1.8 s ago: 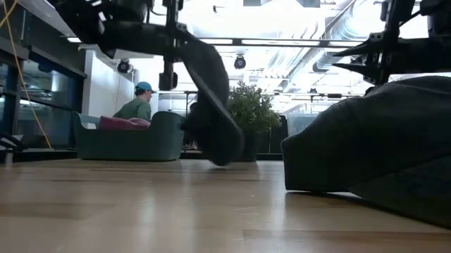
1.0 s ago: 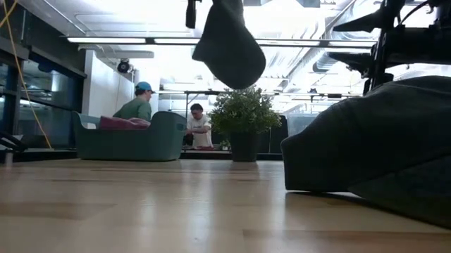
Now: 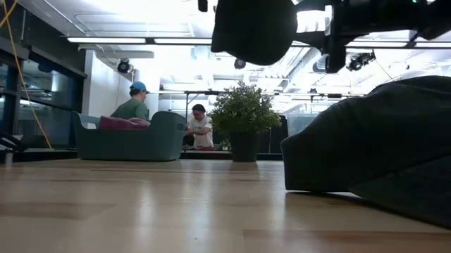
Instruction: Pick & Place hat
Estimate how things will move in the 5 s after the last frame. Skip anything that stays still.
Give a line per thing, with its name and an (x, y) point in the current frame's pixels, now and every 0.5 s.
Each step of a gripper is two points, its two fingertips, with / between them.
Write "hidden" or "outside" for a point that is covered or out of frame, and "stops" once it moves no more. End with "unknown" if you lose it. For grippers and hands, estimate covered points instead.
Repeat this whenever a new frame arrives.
dark baseball cap: (254, 20) (255, 18) (253, 15) (251, 12) (249, 8) (248, 8) (246, 10) (234, 17) (239, 25) (270, 31) (294, 37)
robot's left gripper: outside outside outside outside outside outside outside outside outside outside (175, 4)/outside
robot's right gripper: (287, 12)/(286, 35) (269, 1)/(266, 23) outside/(255, 13) outside/(254, 7) outside outside outside (254, 2)/(254, 3) (257, 3)/(257, 3) (294, 9)/(294, 9) (313, 28)/(314, 28)

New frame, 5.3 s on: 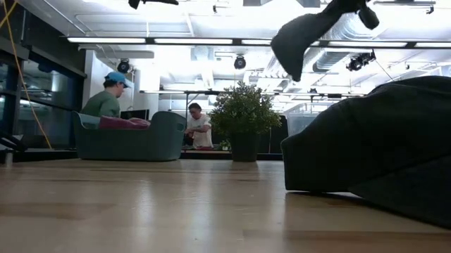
dark baseball cap: (301, 39) (327, 64) (327, 88) (324, 99) (320, 96) (320, 89) (327, 87) (334, 86) (337, 91) (339, 100) (341, 109)
robot's right gripper: (321, 16)/(321, 16) (337, 44)/(338, 44) (323, 74)/(323, 74) (326, 85)/(326, 85) (325, 80)/(325, 80) (329, 58)/(329, 59) (333, 46)/(333, 47) (345, 62)/(345, 62) (347, 66)/(347, 66) (329, 81)/(329, 81) (331, 90)/(331, 90)

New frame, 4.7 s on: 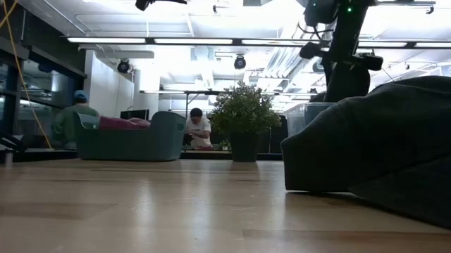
dark baseball cap: (340, 107) (342, 111) (339, 123) (341, 130) stops
robot's left gripper: (184, 4)/outside (184, 4)/outside (184, 4)/outside (184, 4)/outside (184, 5)/outside (158, 9)/outside (141, 18)/outside (121, 30)/outside (100, 49)/(107, 15) (82, 59)/(88, 20) (109, 74)/(113, 36)
robot's right gripper: (329, 89)/(330, 89) (331, 91)/(332, 91) (320, 88)/(331, 91) (321, 77)/(333, 81) (330, 62)/(331, 62) (339, 34)/(339, 34) (353, 6)/(353, 6) outside outside outside outside

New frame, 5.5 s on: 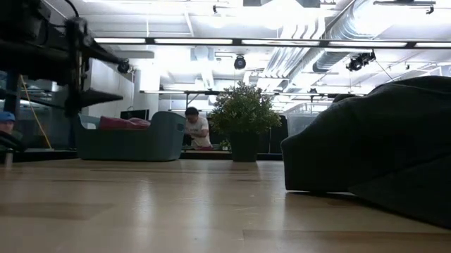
dark baseball cap: (402, 150) (402, 150) (402, 150) (402, 150) (402, 150) (402, 150) (402, 151) (402, 152) (396, 162) (390, 171) (385, 168)
robot's left gripper: (121, 97)/(127, 67) (122, 98)/(122, 68) (121, 106)/(123, 77) stops
robot's right gripper: outside outside outside outside outside outside (426, 15)/(450, 59) (418, 65)/(450, 94) (389, 130)/(424, 146) (382, 192)/(422, 199) (398, 204)/(419, 205)

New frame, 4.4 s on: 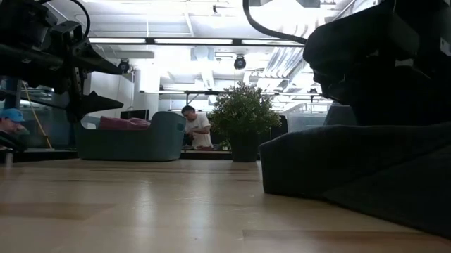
dark baseball cap: (391, 171) (386, 169) (381, 166) (376, 163) (365, 105) (347, 62) (337, 47) (336, 36) (334, 37) (331, 56) (329, 77)
robot's right gripper: (383, 183)/(423, 192) (395, 204)/(422, 205) (390, 203)/(391, 203) (357, 135)/(358, 135) (349, 75)/(349, 75) (333, 42)/(333, 42) (328, 41)/(328, 41) (333, 30)/(333, 30) (337, 19)/(337, 19) (321, 51)/(321, 51) (324, 70)/(324, 70)

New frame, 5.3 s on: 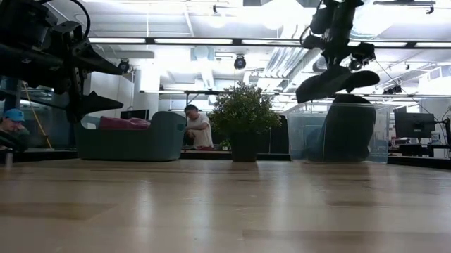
dark baseball cap: (333, 83) (334, 95) (338, 105) (340, 111) (343, 117) stops
robot's right gripper: (330, 76)/(330, 76) (327, 87)/(327, 87) (326, 100)/(326, 100) (326, 112)/(326, 112) (331, 116)/(331, 116) (322, 114)/(332, 114) (325, 84)/(335, 87) (331, 51)/(331, 52) (351, 67)/(347, 68) (349, 78)/(346, 76) (345, 81)/(344, 79)

